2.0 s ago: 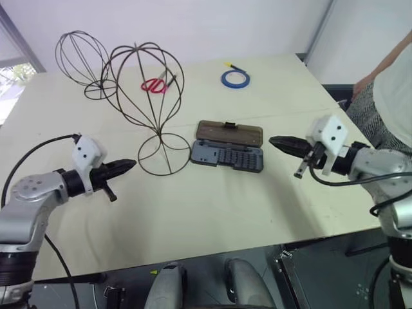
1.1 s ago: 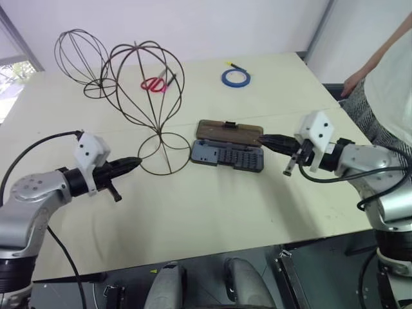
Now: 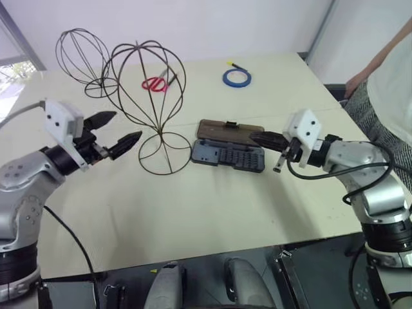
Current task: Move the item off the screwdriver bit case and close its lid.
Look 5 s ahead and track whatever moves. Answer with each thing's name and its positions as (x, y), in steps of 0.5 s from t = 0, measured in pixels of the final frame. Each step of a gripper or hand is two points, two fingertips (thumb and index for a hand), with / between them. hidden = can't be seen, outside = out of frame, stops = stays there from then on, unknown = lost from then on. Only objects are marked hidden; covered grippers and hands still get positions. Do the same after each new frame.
dark wire hat stand: (149, 107) (149, 107) (141, 102) (103, 89) (40, 91) (29, 95) (24, 95) (22, 100) (21, 104) stops
left gripper: (117, 113)/(142, 132) (126, 99)/(151, 117) (135, 100)/(138, 103) (97, 83)/(100, 85) (31, 77)/(34, 79) (19, 72)/(22, 73) (13, 73)/(16, 73) (5, 94)/(50, 91) (43, 118)/(90, 117) (162, 136)/(182, 151) (171, 131)/(189, 149)
right gripper: (249, 135)/(249, 137) (252, 128)/(252, 130) (253, 124)/(253, 126) (251, 124)/(251, 126) (246, 126)/(246, 128) (241, 128)/(241, 130) (239, 129)/(239, 131) (240, 131)/(240, 133) (239, 132)/(239, 134) (256, 116)/(251, 121) (259, 105)/(238, 126)

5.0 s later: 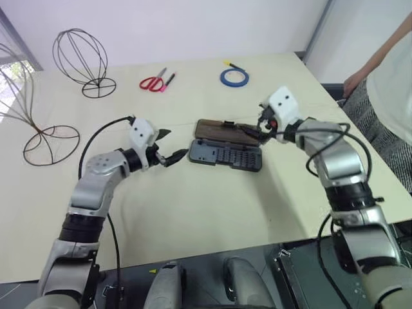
dark wire hat stand: (21, 106) (21, 106) (16, 111) (15, 112) stops
grey screwdriver bit case with tinted lid: (228, 145) (228, 145) (223, 144) (224, 148) (220, 159) (208, 173) (200, 173) (195, 174) (191, 180) (194, 179) (195, 179)
left gripper: (171, 131)/(189, 149) (170, 131)/(188, 150) (165, 132)/(185, 150) (165, 128)/(185, 147) (164, 125)/(184, 143) (161, 121)/(182, 139) stops
right gripper: (259, 105)/(238, 126) (248, 114)/(240, 129) (250, 124)/(247, 135) (246, 130)/(244, 133) (240, 133)/(239, 136) (231, 145)/(230, 148) (229, 150)/(228, 153) (223, 149)/(222, 151) (219, 149)/(218, 152) (221, 152)/(220, 154) (219, 149)/(214, 164)
person's hand: (344, 92)/(342, 98) (346, 92)/(344, 98) (341, 89)/(339, 95) stops

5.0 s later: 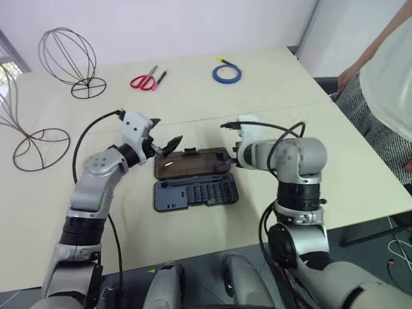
grey screwdriver bit case with tinted lid: (195, 179) (195, 179) (195, 179) (195, 179) (197, 179) (198, 179) (197, 179) (185, 172) stops
left gripper: (161, 119)/(183, 136) (159, 141)/(178, 164) (160, 161)/(174, 185) (169, 183)/(169, 185) (171, 188)/(172, 190) (174, 192)/(174, 194) (174, 191)/(174, 193) (174, 192)/(174, 194) (169, 174)/(170, 176) (163, 154)/(164, 155) (158, 133)/(158, 135)
right gripper: (219, 149)/(214, 164) (239, 106)/(217, 123) (230, 106)/(209, 125) (229, 105)/(207, 124) (222, 119)/(208, 139) (216, 134)/(209, 154) (221, 138)/(212, 154) (218, 145)/(216, 149) (217, 141)/(215, 143) (216, 135)/(215, 137) (216, 128)/(216, 130)

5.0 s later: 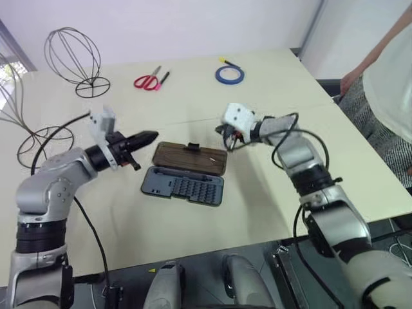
grey screwdriver bit case with tinted lid: (185, 174) (185, 174) (185, 174) (184, 174) (181, 173) (179, 169) (180, 172) (181, 184) (176, 178) stops
left gripper: (158, 133)/(158, 135) (161, 151)/(161, 153) (162, 162)/(162, 164) (162, 165)/(163, 167) (162, 163)/(163, 165) (162, 162)/(163, 163) (162, 158)/(162, 160) (155, 150)/(156, 152) (131, 127)/(132, 129) (136, 141)/(137, 143) (146, 150)/(146, 152)
right gripper: (216, 128)/(216, 130) (217, 127)/(212, 135) (219, 134)/(209, 149) (218, 138)/(205, 154) (215, 143)/(206, 154) (210, 151)/(208, 153) (210, 152)/(209, 154) (206, 153)/(205, 155) (196, 145)/(196, 147) (191, 140)/(191, 142) (192, 139)/(192, 144)

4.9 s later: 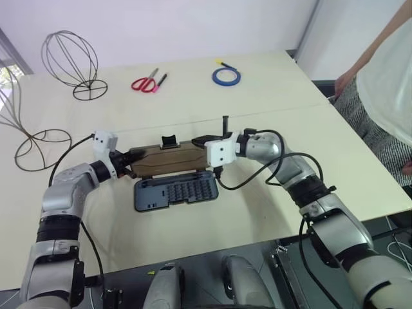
grey screwdriver bit case with tinted lid: (174, 176) (176, 178) (178, 183) (180, 188) (182, 192) (182, 192) (181, 192) (181, 193) (181, 194) (180, 192) (178, 194)
left gripper: (145, 151)/(145, 153) (148, 149)/(149, 151) (150, 157)/(150, 159) (148, 167)/(149, 169) (149, 180)/(149, 182) (165, 147)/(165, 149) (185, 164)/(185, 166) (189, 168)/(189, 170) (192, 173)/(192, 174) (192, 170)/(192, 172) (189, 173)/(188, 174)
right gripper: (191, 140)/(191, 142) (194, 135)/(195, 152) (217, 127)/(214, 152) (235, 120)/(230, 151) (229, 120)/(221, 150) (196, 176)/(195, 180) (176, 215)/(176, 217) (181, 211)/(181, 213) (185, 207)/(185, 209) (183, 207)/(183, 209) (182, 209)/(182, 211)
person's hand: (335, 91)/(335, 98) (338, 93)/(337, 99) (339, 93)/(338, 99) (340, 93)/(339, 99) (340, 93)/(339, 99) (341, 93)/(341, 99) (340, 93)/(339, 100) (342, 93)/(341, 99) (344, 93)/(343, 99) (342, 93)/(341, 99) (339, 94)/(338, 100)

